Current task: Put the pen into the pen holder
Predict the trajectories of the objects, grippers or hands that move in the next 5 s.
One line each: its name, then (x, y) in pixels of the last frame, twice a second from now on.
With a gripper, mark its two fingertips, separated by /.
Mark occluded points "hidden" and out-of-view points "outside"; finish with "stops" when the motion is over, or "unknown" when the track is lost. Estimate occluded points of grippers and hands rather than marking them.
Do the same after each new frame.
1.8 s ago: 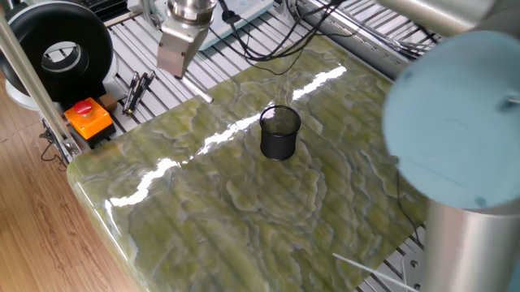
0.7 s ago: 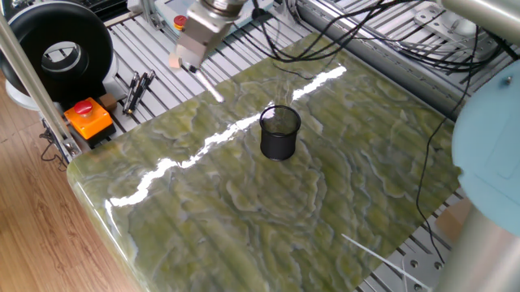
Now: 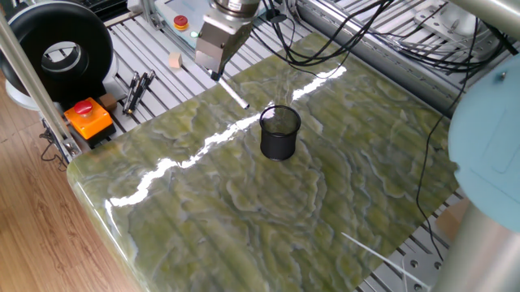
white marker pen with black cap: (224, 84) (232, 84) (240, 83) (249, 82) (252, 75) (253, 68) (251, 65) (252, 70) (254, 76) (256, 82) (258, 90)
gripper: (214, 77)/(215, 75) (211, 76)/(212, 75) (216, 75)/(217, 74) (237, 73)/(239, 71) (246, 62)/(247, 60) (241, 59)/(242, 58) (239, 58)/(240, 56) (250, 68)/(250, 66) (244, 72)/(245, 70) (250, 80)/(251, 78) (251, 85)/(252, 83)

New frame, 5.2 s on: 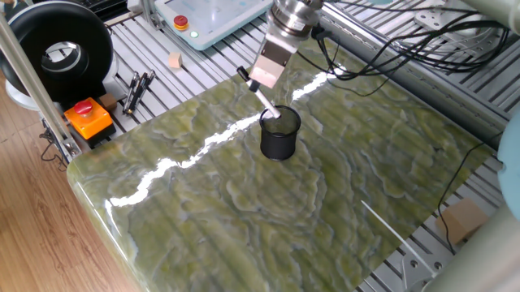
white marker pen with black cap: (259, 92) (261, 100) (263, 102) (272, 127) stops
gripper: (250, 88)/(251, 87) (252, 97)/(252, 96) (253, 99)/(254, 97) (253, 103)/(257, 92) (253, 104)/(259, 87) (240, 83)/(254, 60) (210, 82)/(228, 59) (220, 85)/(236, 68) (248, 72)/(250, 70) (249, 65)/(251, 63) (244, 67)/(246, 66)

